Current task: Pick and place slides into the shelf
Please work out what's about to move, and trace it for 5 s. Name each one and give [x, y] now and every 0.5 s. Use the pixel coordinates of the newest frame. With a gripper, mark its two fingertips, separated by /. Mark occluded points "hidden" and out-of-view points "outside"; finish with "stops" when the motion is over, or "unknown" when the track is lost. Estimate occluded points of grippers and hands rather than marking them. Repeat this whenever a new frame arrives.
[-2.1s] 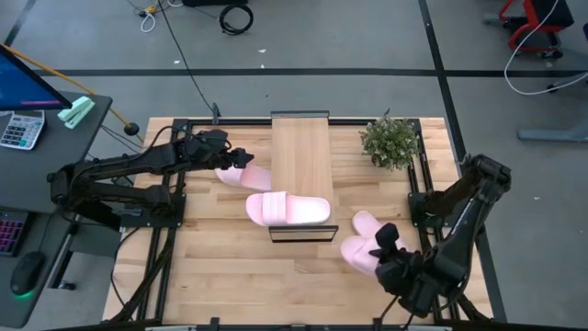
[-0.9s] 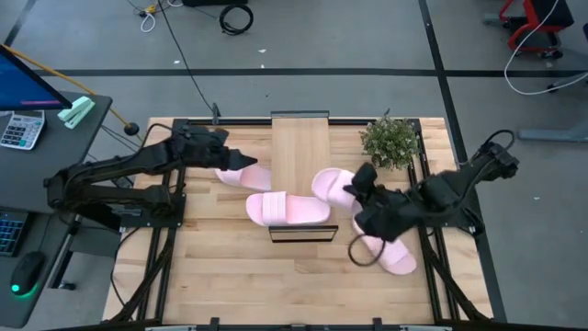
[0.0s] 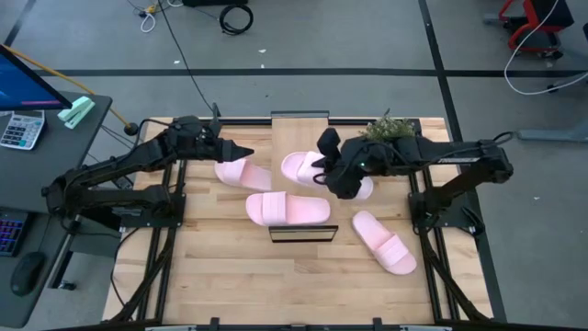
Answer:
pink slide sandal: [327, 176] [312, 171] [305, 166] [301, 163] [293, 164] [287, 167] [285, 167] [285, 167] [286, 171] [288, 175] [288, 178]
robot's left gripper: [249, 150]/[254, 151] [254, 144]/[254, 144] [254, 148]/[253, 145] [254, 147]/[253, 143] [253, 142]/[252, 137] [253, 149]/[250, 144] [229, 157]/[229, 152] [222, 160]/[223, 155] stops
robot's right gripper: [312, 166]/[312, 166] [297, 161]/[297, 160] [292, 153]/[291, 153] [288, 156]/[287, 156] [278, 158]/[277, 157] [272, 162]/[272, 162] [273, 161]/[272, 160] [271, 162]/[271, 162] [272, 167]/[272, 166] [274, 170]/[274, 170] [275, 172]/[274, 172]

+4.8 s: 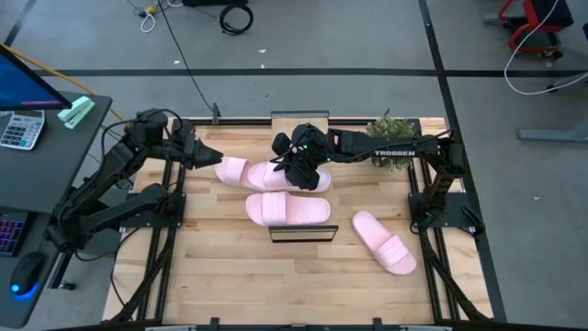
robot's left gripper: [222, 160]/[223, 155] [222, 160]/[223, 154] [222, 160]/[223, 154] [222, 160]/[223, 154] [222, 160]/[223, 154] [222, 160]/[223, 154] [222, 159]/[223, 154] [222, 157]/[224, 152] [225, 152]/[227, 149] [233, 148]/[236, 148] [233, 147]/[237, 147]
robot's right gripper: [275, 171]/[274, 171] [274, 174]/[274, 173] [274, 172]/[273, 172] [276, 173]/[275, 172] [280, 174]/[275, 169] [284, 173]/[278, 167] [289, 172]/[283, 166] [303, 168]/[297, 162] [333, 177]/[331, 170] [360, 195]/[361, 189] [375, 211]/[378, 206]

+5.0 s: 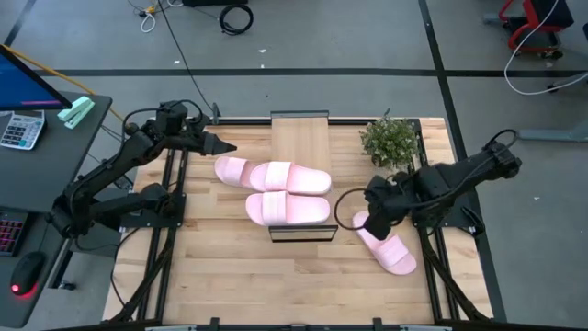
robot's left gripper: [233, 147]/[237, 147] [232, 146]/[237, 146] [234, 151]/[240, 149] [237, 155]/[243, 154] [221, 159]/[232, 161] [221, 159]/[232, 161] [225, 164]/[236, 165] [228, 166]/[238, 167] [232, 166]/[242, 167] [238, 161]/[244, 161] [236, 154]/[237, 154]
robot's right gripper: [375, 211]/[378, 206] [385, 228]/[389, 224] [396, 247]/[401, 244] [405, 257]/[410, 254] [393, 248]/[398, 245] [381, 244]/[387, 242] [379, 246]/[384, 244] [378, 248]/[383, 246] [376, 246]/[381, 244] stops

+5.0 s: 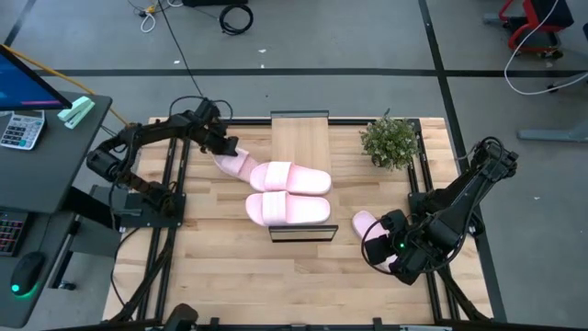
pink slide sandal: [247, 170] [241, 140] [235, 110] [235, 88] [259, 102] [284, 115] [287, 125] [290, 136] [294, 145] [296, 148] [293, 151]
robot's left gripper: [236, 154]/[237, 154] [225, 125]/[225, 125] [213, 92]/[214, 92] [231, 80]/[232, 80] [249, 96]/[249, 96] [272, 107]/[272, 107] [281, 120]/[281, 120] [282, 122]/[282, 122] [287, 140]/[287, 139] stops

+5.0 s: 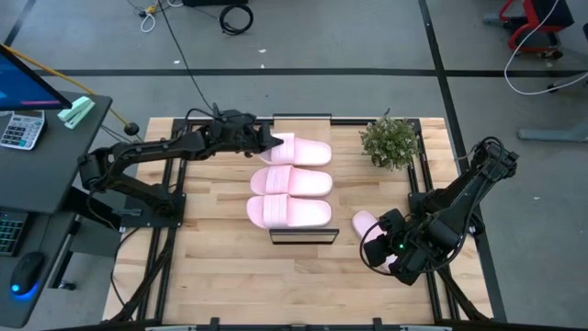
robot's left gripper: [283, 143]/[284, 142] [283, 146]/[284, 146] [282, 147]/[284, 146] [280, 150]/[284, 148] [279, 150]/[284, 147] [277, 148]/[283, 143] [279, 156]/[286, 151] [276, 154]/[283, 149] [265, 148]/[273, 143] [248, 151]/[257, 147] [241, 157]/[249, 154]
robot's right gripper: [372, 242]/[375, 241] [372, 242]/[375, 241] [372, 243]/[374, 241] [372, 243]/[374, 241] [372, 242]/[374, 241] [372, 243]/[374, 241] [372, 243]/[374, 241] [372, 243]/[374, 241] [372, 243]/[374, 242] [375, 241]/[378, 239] [392, 237]/[395, 236]

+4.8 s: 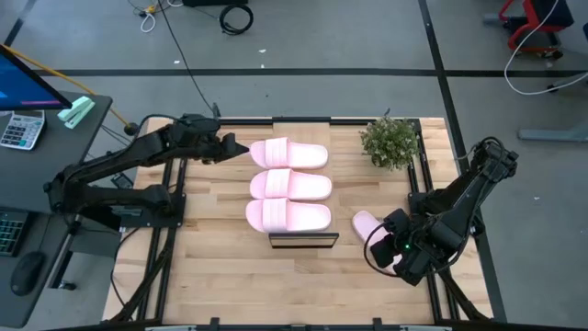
pink slide sandal: [384, 243] [384, 243] [384, 243] [384, 243] [384, 243] [384, 243] [384, 243] [386, 245] [390, 250] [391, 254] [387, 247]
robot's left gripper: [241, 153]/[250, 150] [244, 166]/[252, 164] [248, 168]/[255, 167] [250, 173]/[256, 172] [248, 181]/[253, 182] stops
robot's right gripper: [383, 239]/[385, 238] [400, 244]/[403, 243] [398, 250]/[400, 248] [385, 256]/[386, 253] [385, 236]/[385, 231] [393, 240]/[392, 237] [393, 246]/[390, 238] [396, 251]/[393, 242] [402, 257]/[400, 249] [398, 267]/[397, 261] [391, 262]/[391, 262]

